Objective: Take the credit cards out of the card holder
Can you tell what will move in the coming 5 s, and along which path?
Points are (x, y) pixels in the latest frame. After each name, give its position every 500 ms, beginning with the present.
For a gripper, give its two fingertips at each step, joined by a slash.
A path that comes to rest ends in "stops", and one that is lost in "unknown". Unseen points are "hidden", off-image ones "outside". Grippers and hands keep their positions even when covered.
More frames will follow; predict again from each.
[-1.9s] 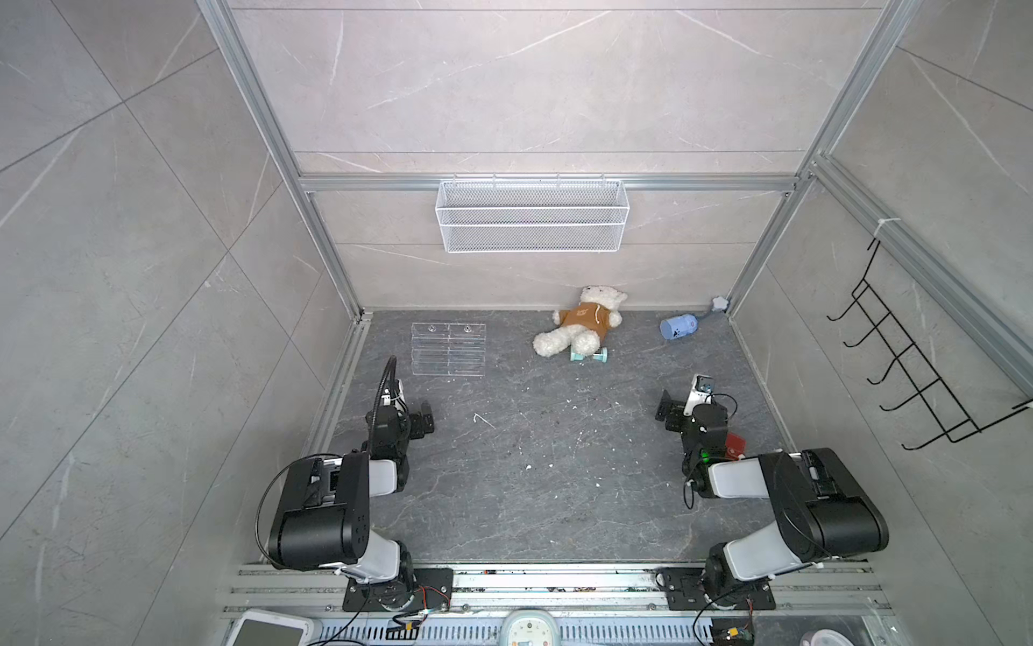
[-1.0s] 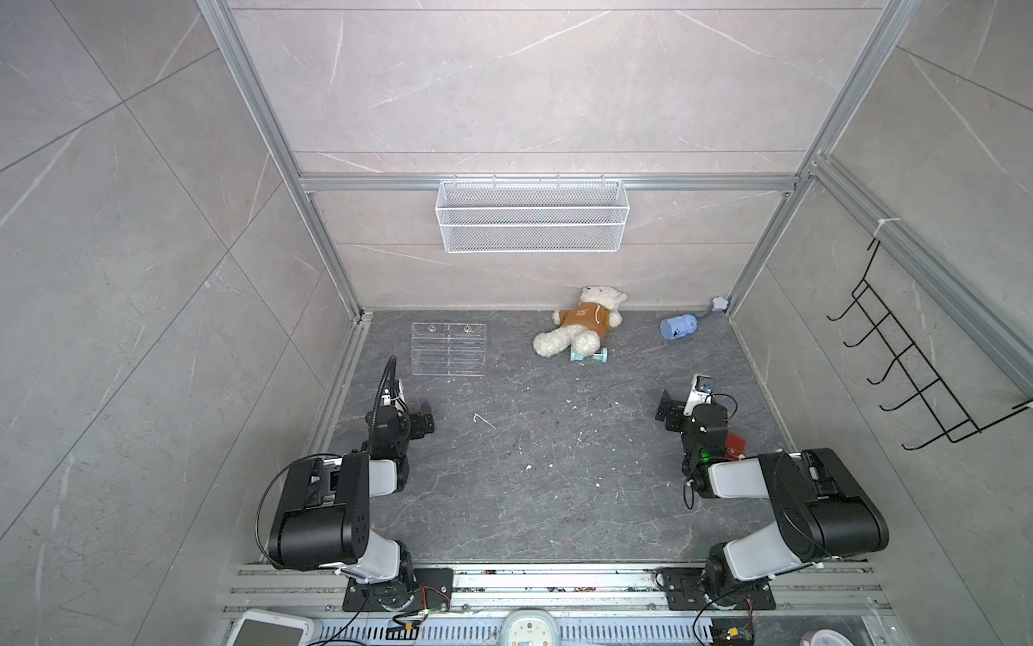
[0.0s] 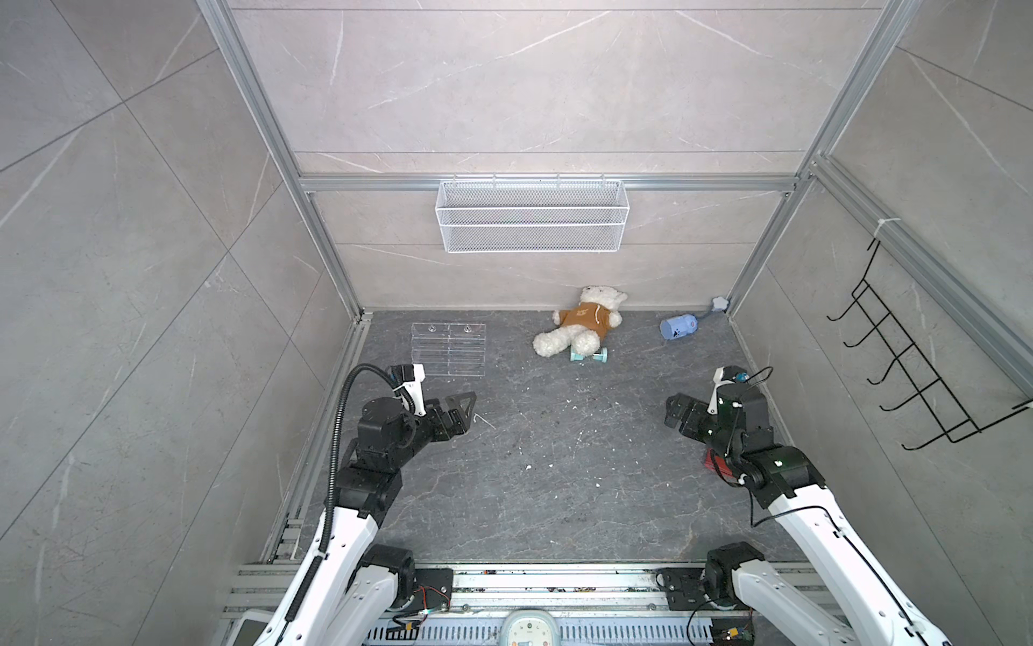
red card holder: (726, 454) hidden (726, 454) (726, 454) (726, 454) (724, 452) (706, 444) (662, 442) (608, 463) (557, 477) (547, 477)
robot's left gripper: (439, 400)/(473, 394) (442, 434)/(475, 425) (444, 444)/(478, 435) (447, 446)/(481, 437) (448, 448)/(482, 440) (449, 449)/(484, 442) (449, 449)/(483, 442) (449, 449)/(483, 442) (454, 454)/(486, 446) stops
robot's right gripper: (669, 400)/(710, 415) (684, 435)/(728, 458) (706, 434)/(749, 461) (719, 436)/(757, 464) (710, 434)/(746, 460) (713, 434)/(743, 454) (695, 429)/(723, 444) (649, 427)/(675, 437) (599, 448)/(627, 453) (539, 464)/(569, 469) (525, 460)/(564, 469)

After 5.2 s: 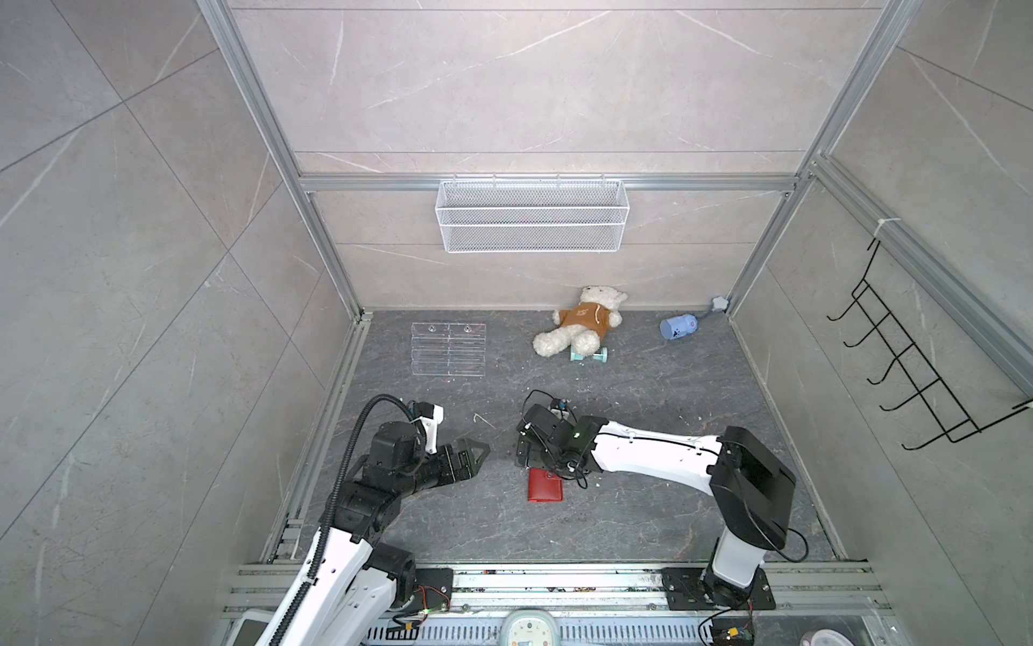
robot's left gripper: (456, 457)/(488, 449) (485, 468)/(509, 456) (515, 481)/(533, 473) (535, 481)/(541, 479) (539, 484)/(540, 483) (538, 485)/(538, 485) (537, 485)/(538, 485) (537, 484)/(538, 484) (537, 484)/(537, 484) (537, 484)/(537, 483) (533, 477)/(534, 476)
robot's right gripper: (521, 453)/(561, 461) (546, 430)/(583, 435) (547, 468)/(568, 467) (540, 471)/(560, 469) (541, 475)/(560, 473) (542, 475)/(558, 473) (546, 474)/(556, 472) (548, 471)/(549, 471) (548, 471)/(550, 471) (563, 465)/(564, 465) (581, 475)/(583, 475)

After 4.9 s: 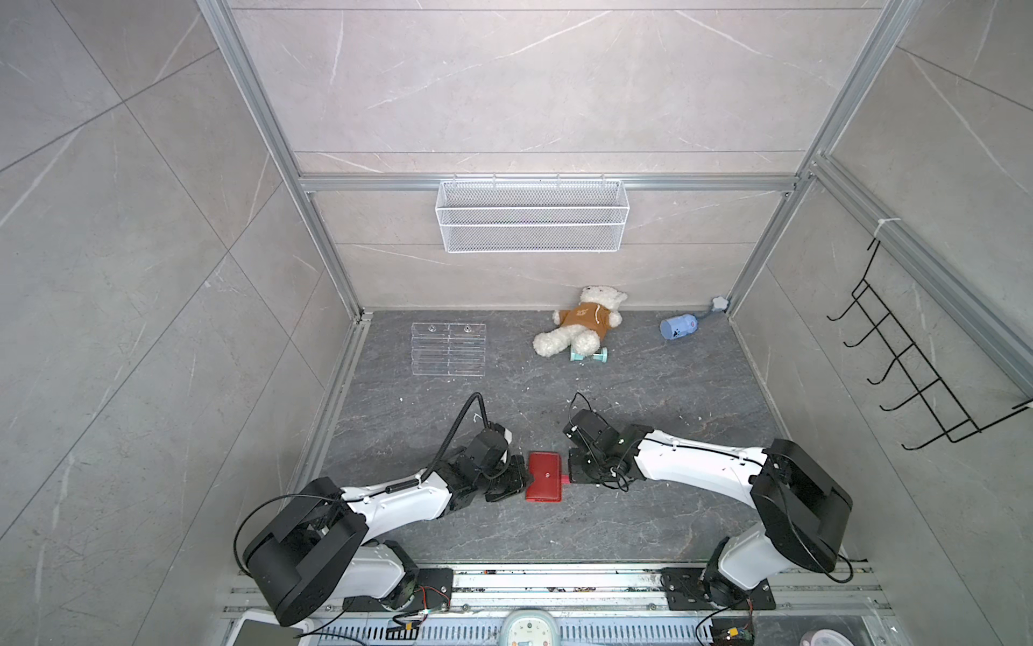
robot's left gripper: (531, 479)/(533, 479) (532, 464)/(536, 463) (512, 464)/(528, 458) (504, 472)/(526, 463) (512, 479)/(520, 474) (518, 485)/(523, 481) (523, 486)/(528, 483) (520, 474)/(525, 471) (511, 453)/(516, 450) (512, 463)/(516, 461) (506, 481)/(507, 481)
robot's right gripper: (578, 471)/(579, 471) (583, 477)/(592, 478) (583, 452)/(601, 455) (562, 458)/(565, 458) (562, 475)/(564, 475) (558, 475)/(562, 476) (553, 471)/(559, 473) (541, 461)/(552, 463) (518, 466)/(529, 467) (509, 473)/(519, 474) (508, 477)/(519, 477)

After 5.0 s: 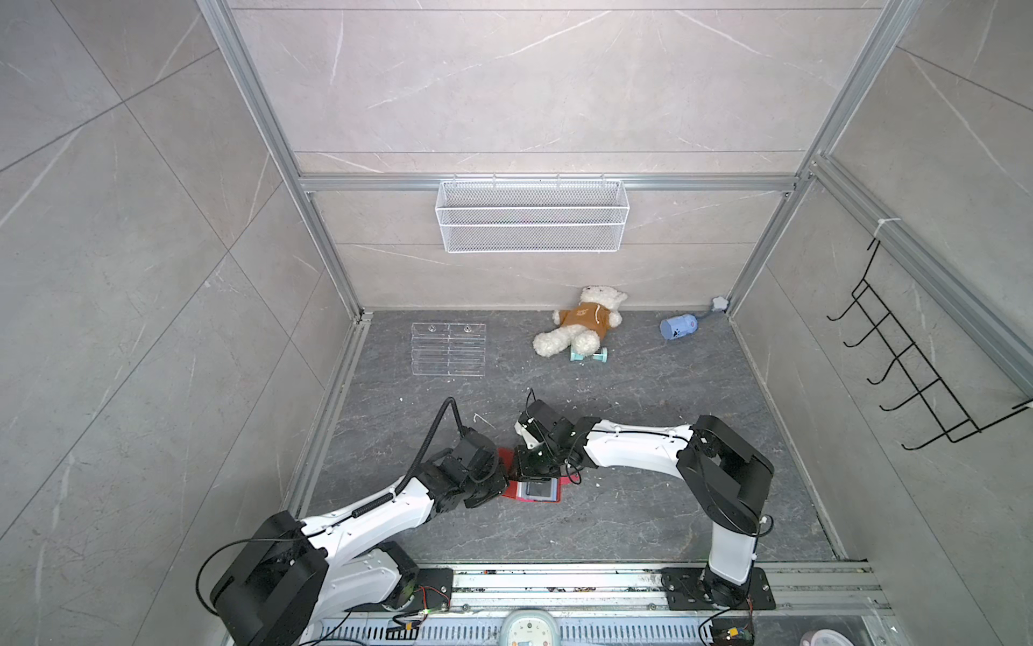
robot's right gripper: (508, 477)/(519, 477) (515, 475)/(529, 475) (535, 467)/(565, 471) (531, 469)/(559, 474) (531, 474)/(559, 480) (531, 472)/(557, 480) (525, 467)/(549, 475) (523, 464)/(546, 472) (520, 466)/(540, 470) (516, 466)/(535, 471) (503, 466)/(522, 469)

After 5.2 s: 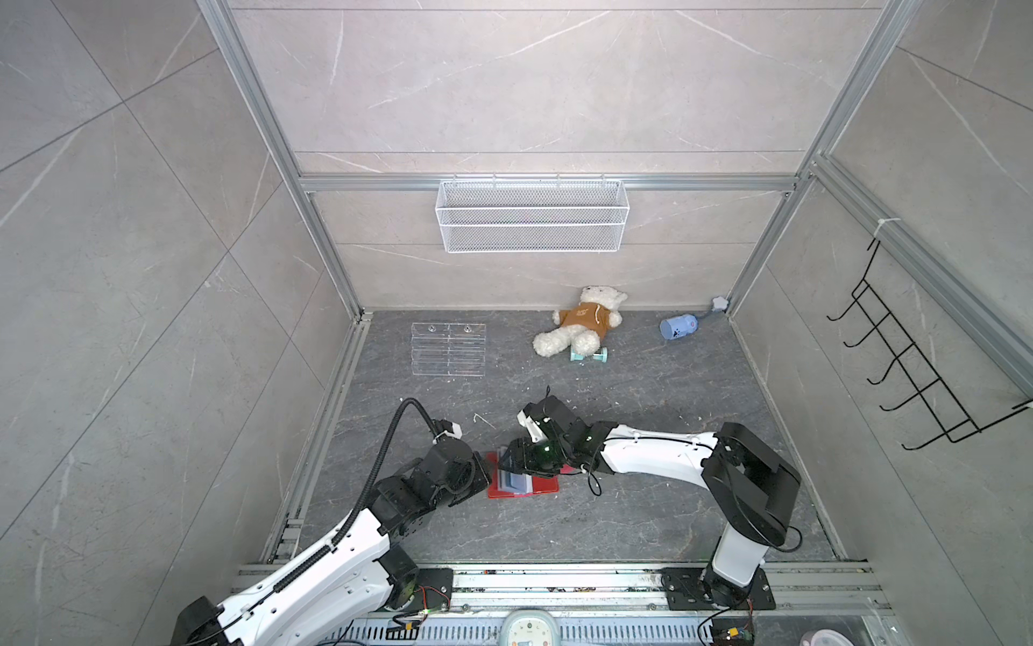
robot's left gripper: (487, 469)/(493, 465) (470, 482)/(497, 465) (475, 497)/(503, 473) (489, 491)/(503, 474) (495, 486)/(504, 475) (501, 479)/(505, 474) stops
robot's right gripper: (499, 466)/(518, 469) (499, 472)/(519, 474) (517, 470)/(533, 473) (530, 477)/(538, 479) (532, 478)/(539, 479) (532, 478)/(539, 479) (531, 478)/(539, 479) (524, 467)/(554, 471) (509, 463)/(546, 464) (506, 472)/(543, 470) (506, 476)/(543, 474)

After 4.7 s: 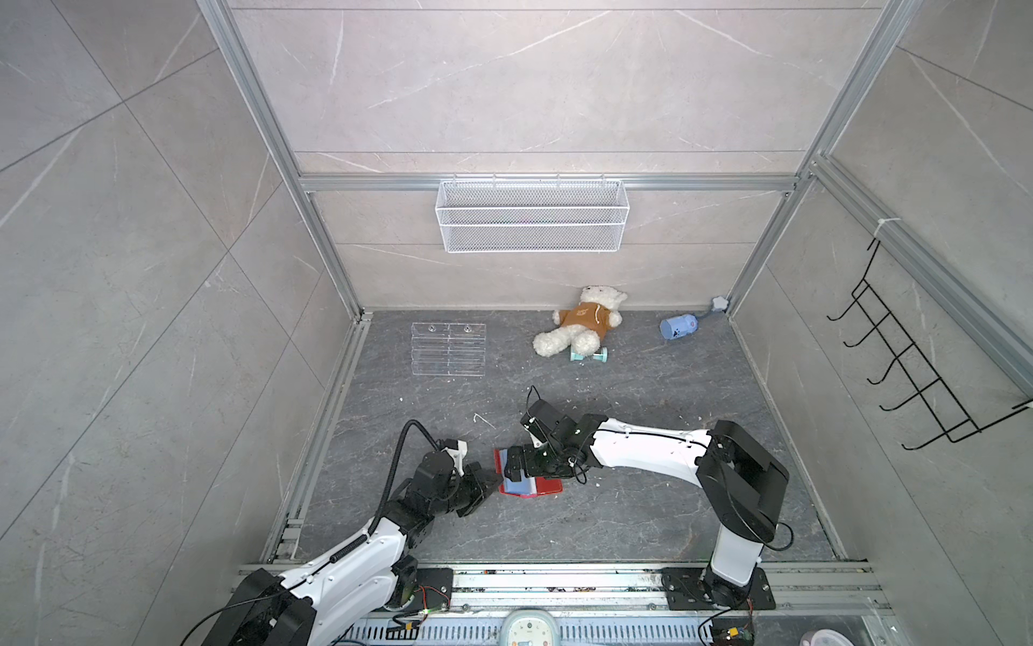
robot's right gripper: (506, 474)/(544, 472) (506, 477)/(543, 474) (509, 476)/(540, 474) (513, 476)/(541, 475) (523, 473)/(550, 474) (533, 471)/(560, 472) (537, 472)/(562, 473) (545, 474)/(568, 476) (556, 472)/(580, 475) (563, 463)/(593, 466) (530, 466)/(569, 464)

